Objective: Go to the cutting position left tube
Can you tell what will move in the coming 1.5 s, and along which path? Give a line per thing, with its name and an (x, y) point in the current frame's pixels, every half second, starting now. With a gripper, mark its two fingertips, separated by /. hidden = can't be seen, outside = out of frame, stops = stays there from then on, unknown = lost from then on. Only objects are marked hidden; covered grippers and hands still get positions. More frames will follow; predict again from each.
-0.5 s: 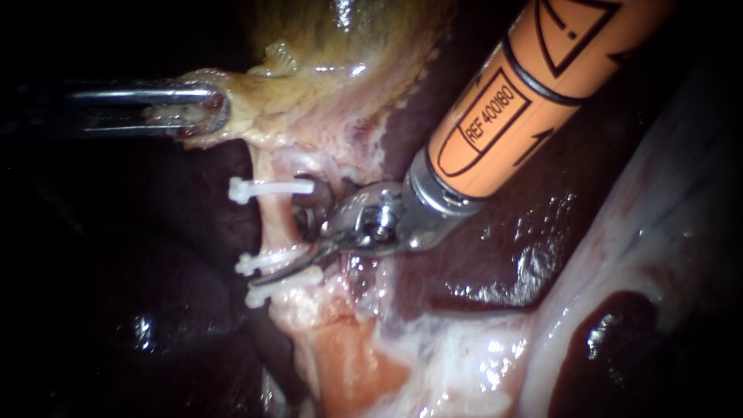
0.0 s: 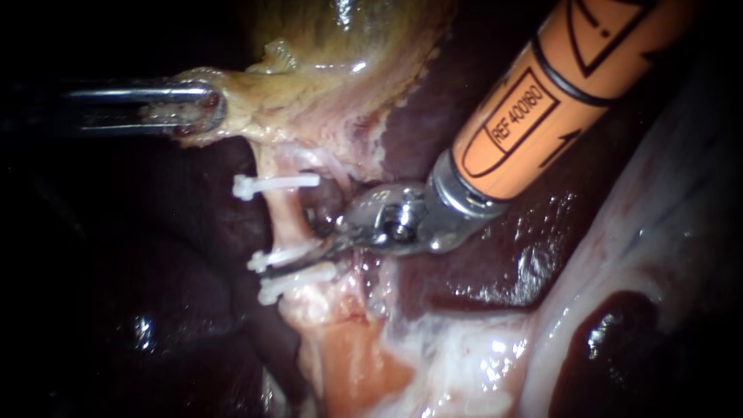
right gripper: (259, 276)/(276, 230) (261, 247)/(276, 201) (230, 259)/(246, 212) (219, 262)/(217, 211)

